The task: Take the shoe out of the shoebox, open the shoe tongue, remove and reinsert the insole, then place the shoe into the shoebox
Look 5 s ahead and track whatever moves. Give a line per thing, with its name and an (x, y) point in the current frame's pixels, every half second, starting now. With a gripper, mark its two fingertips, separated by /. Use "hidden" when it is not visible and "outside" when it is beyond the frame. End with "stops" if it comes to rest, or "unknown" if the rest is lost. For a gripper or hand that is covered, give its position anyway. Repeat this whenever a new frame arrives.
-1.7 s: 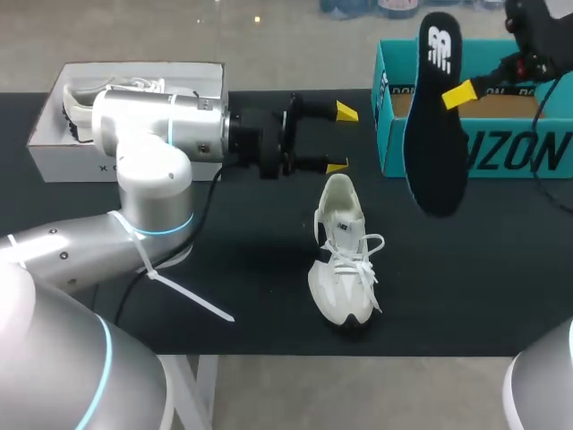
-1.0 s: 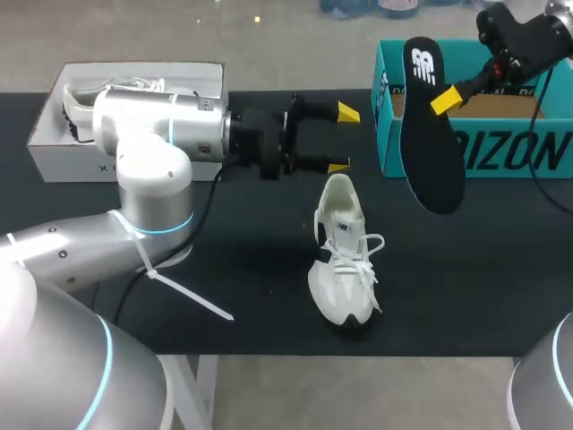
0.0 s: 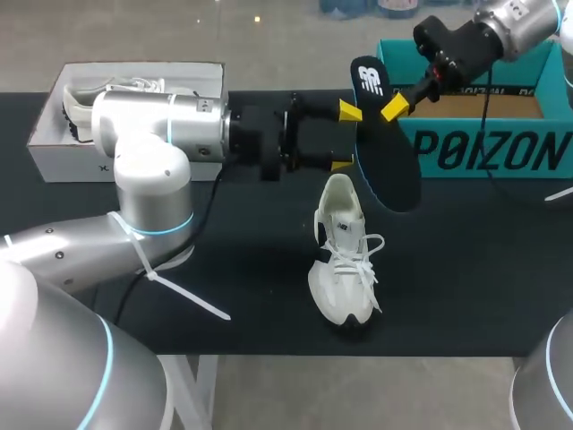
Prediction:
black and blue insole: (384, 140) (381, 143) (377, 146) (372, 150) (368, 152) (365, 154) (363, 156) (363, 157) (364, 158) (364, 157) (364, 148)
robot's left gripper: (360, 119)/(353, 158) (368, 126)/(362, 151) (369, 138)/(368, 140) (363, 141)/(363, 142) (354, 141)/(354, 143) (356, 143)/(355, 145) (354, 145)/(353, 147) (353, 145)/(352, 147) (354, 146)/(353, 148) (354, 146)/(354, 148) (352, 138)/(352, 141)
robot's right gripper: (385, 118)/(385, 119) (378, 119)/(378, 119) (376, 124)/(376, 124) (392, 114)/(392, 122) (450, 83)/(454, 91) (476, 52)/(490, 47) (475, 63)/(510, 38) (474, 60)/(515, 28) (480, 59)/(517, 27) stops

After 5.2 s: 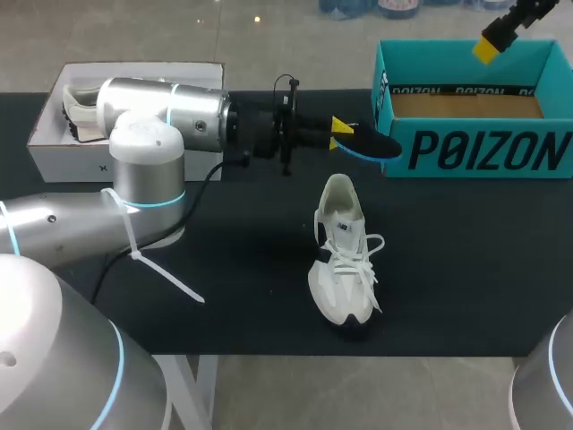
black and blue insole: (364, 142) (357, 121) (354, 112) (357, 113) (361, 114) (358, 114) (351, 119) (345, 112) (345, 114) (348, 115) (349, 116)
robot's left gripper: (352, 136)/(352, 138) (351, 126)/(350, 128) (347, 124)/(347, 126) (348, 123)/(348, 126) (355, 127)/(355, 129) (350, 125)/(349, 126) (347, 130)/(347, 130) (343, 120)/(342, 120) (339, 118)/(338, 117) (341, 115)/(341, 113) (343, 116)/(343, 114)

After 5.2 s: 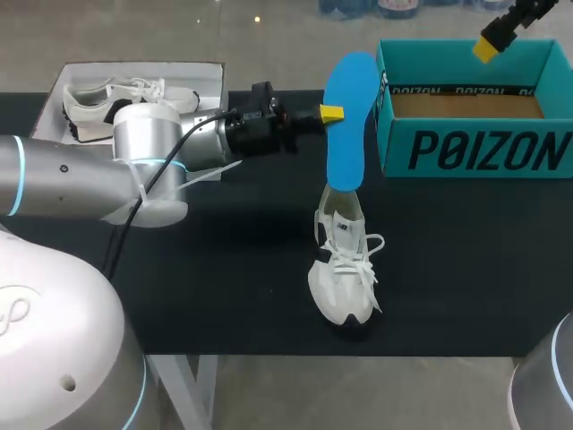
black and blue insole: (349, 117) (349, 117) (349, 118) (350, 118) (353, 117) (365, 117) (367, 123) (366, 124) (366, 125) (368, 138) (370, 144)
robot's left gripper: (343, 116)/(343, 114) (344, 116)/(343, 115) (344, 116)/(343, 114) (343, 116)/(343, 114) (348, 111)/(348, 110) (356, 124)/(355, 124) (359, 135)/(359, 136) (358, 135)/(358, 137) (357, 132)/(357, 134) (354, 149)/(353, 151) (355, 149)/(354, 151)
robot's right gripper: (480, 58)/(516, 27) (479, 59)/(516, 29) (454, 70)/(492, 36) (469, 64)/(507, 29) stops

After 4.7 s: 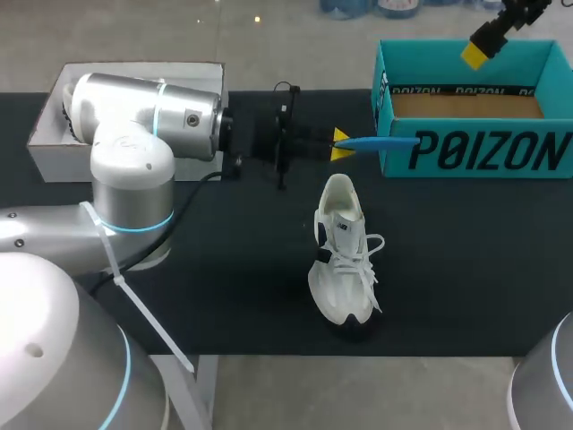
black and blue insole: (370, 144) (370, 143) (367, 155) (365, 167) (361, 177) (353, 178) (351, 163) (350, 156) stops
robot's left gripper: (354, 149)/(354, 152) (355, 148)/(354, 151) (363, 158)/(363, 161) (351, 165)/(350, 167) (350, 164)/(350, 166) (342, 171)/(341, 172) (341, 156)/(340, 156) (343, 151)/(343, 152) stops
robot's right gripper: (469, 64)/(508, 29) (469, 64)/(508, 29) (469, 64)/(508, 29) (469, 64)/(508, 29) (469, 64)/(508, 29) (469, 64)/(508, 29) (469, 64)/(508, 29) (469, 64)/(508, 29) (466, 60)/(504, 30) (470, 100)/(493, 89) (444, 135)/(458, 128)

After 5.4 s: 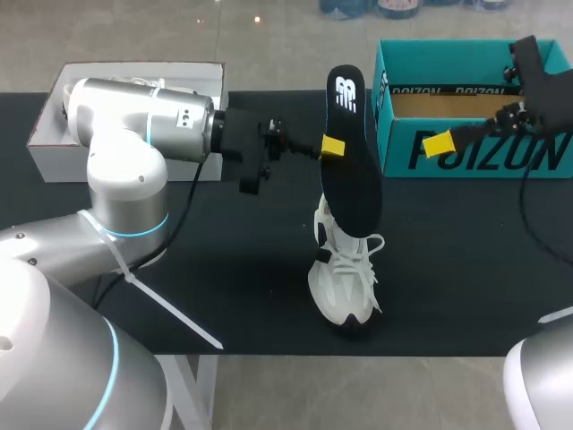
robot's left gripper: (343, 151)/(343, 151) (343, 151)/(343, 151) (343, 151)/(342, 151) (343, 151)/(342, 151) (343, 151)/(342, 151) (343, 151)/(342, 151) (342, 151)/(342, 151) (345, 151)/(341, 158) (327, 137)/(314, 172) (298, 154)/(282, 191) (298, 154)/(282, 192)
robot's right gripper: (425, 150)/(435, 147) (406, 159)/(412, 155) (383, 160)/(390, 154) (369, 162)/(375, 157) (358, 165)/(363, 161) (357, 163)/(359, 162) (357, 163)/(358, 162) (356, 160)/(357, 160) (364, 159)/(365, 159) stops

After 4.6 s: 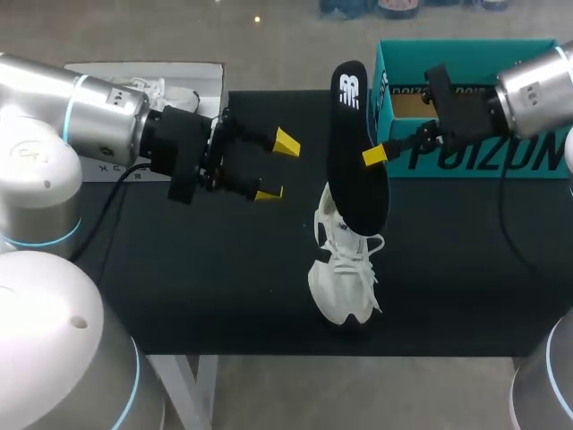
black and blue insole: (356, 153) (356, 153) (356, 153) (356, 153) (356, 153) (356, 153) (356, 153) (356, 153) (356, 152) (356, 145) (355, 137)
robot's left gripper: (297, 154)/(281, 191) (298, 154)/(282, 192) (298, 154)/(282, 191) (296, 150)/(276, 193) (280, 172)/(249, 219) (242, 189)/(209, 238) (195, 186)/(169, 236) (198, 173)/(173, 220) (205, 166)/(177, 210) stops
robot's right gripper: (364, 161)/(365, 161) (364, 161)/(365, 161) (364, 161)/(365, 161) (364, 161)/(365, 161) (364, 161)/(365, 161) (364, 161)/(365, 161) (364, 161)/(365, 161) (364, 161)/(365, 161) (364, 161)/(365, 161) (364, 161)/(365, 161) (366, 149)/(366, 148)

